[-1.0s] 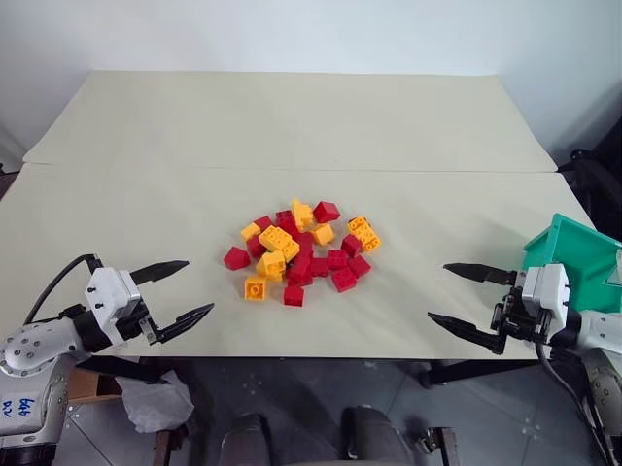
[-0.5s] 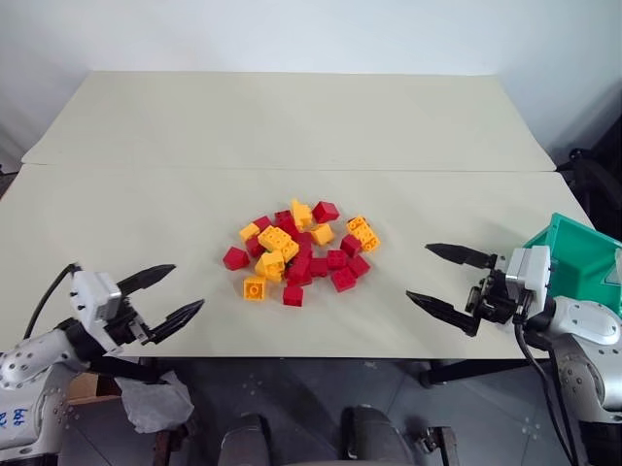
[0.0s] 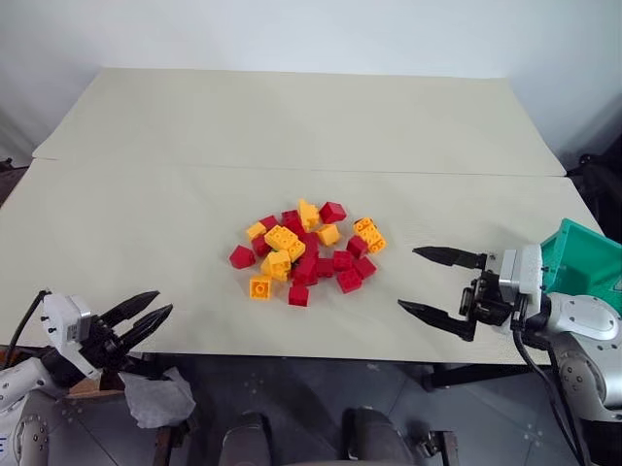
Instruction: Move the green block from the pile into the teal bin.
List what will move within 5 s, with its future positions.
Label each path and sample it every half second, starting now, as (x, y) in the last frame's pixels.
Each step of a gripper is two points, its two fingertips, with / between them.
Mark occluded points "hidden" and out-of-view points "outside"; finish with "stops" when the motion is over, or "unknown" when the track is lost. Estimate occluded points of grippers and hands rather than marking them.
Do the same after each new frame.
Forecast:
green block: hidden hidden hidden (293, 251) (291, 251) (294, 250) (294, 251) (295, 252) (297, 251) (299, 244) (322, 235)
long yellow brick: (285, 242) (288, 242) (283, 224) (277, 201) (279, 190) (282, 190) (282, 189) (281, 190) (281, 190) (281, 189) hidden
yellow block: (276, 264) (279, 264) (281, 265) (282, 267) (281, 266) (284, 265) (285, 267) (292, 278) (298, 286) stops
red block: (298, 296) (300, 295) (302, 295) (304, 295) (304, 295) (306, 295) (306, 295) (309, 300) (313, 305) stops
left gripper: (159, 291)/(173, 305) (282, 274)/(283, 278) (296, 257)/(295, 261) (296, 242)/(295, 246) (258, 267)/(260, 274) (191, 251)/(201, 277) (241, 209)/(250, 252) (278, 223)/(277, 265) (301, 232)/(295, 271) (302, 230)/(300, 255) (316, 205)/(316, 234)
right gripper: (412, 250)/(397, 301) (437, 252)/(417, 298) (441, 253)/(417, 298) (445, 250)/(417, 294) (442, 247)/(414, 291) (442, 248)/(416, 292) (438, 248)/(413, 293) (440, 248)/(412, 292) (442, 247)/(413, 290) (449, 247)/(419, 290) (469, 254)/(434, 296)

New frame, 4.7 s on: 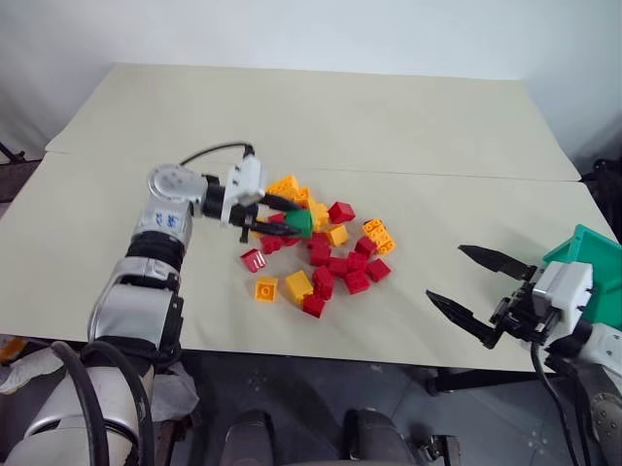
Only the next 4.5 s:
green block: (298, 223) (337, 242) (376, 261) (407, 275) (404, 274) (401, 270) (428, 269) (580, 257) (601, 273) (589, 288)
left gripper: (301, 208)/(302, 231) (326, 204)/(324, 236) (351, 199)/(347, 241) (342, 200)/(338, 248) (257, 243)/(263, 289) (248, 269)/(256, 316) (276, 255)/(285, 305) (336, 257)/(343, 312) (338, 255)/(346, 308) (330, 251)/(339, 304)
right gripper: (458, 247)/(426, 290) (476, 258)/(440, 300) (495, 270)/(455, 309) (506, 277)/(466, 314) (452, 260)/(426, 296) (413, 255)/(397, 281) (437, 262)/(422, 279) (579, 263)/(576, 274) (595, 255)/(597, 266) (582, 250)/(585, 261)

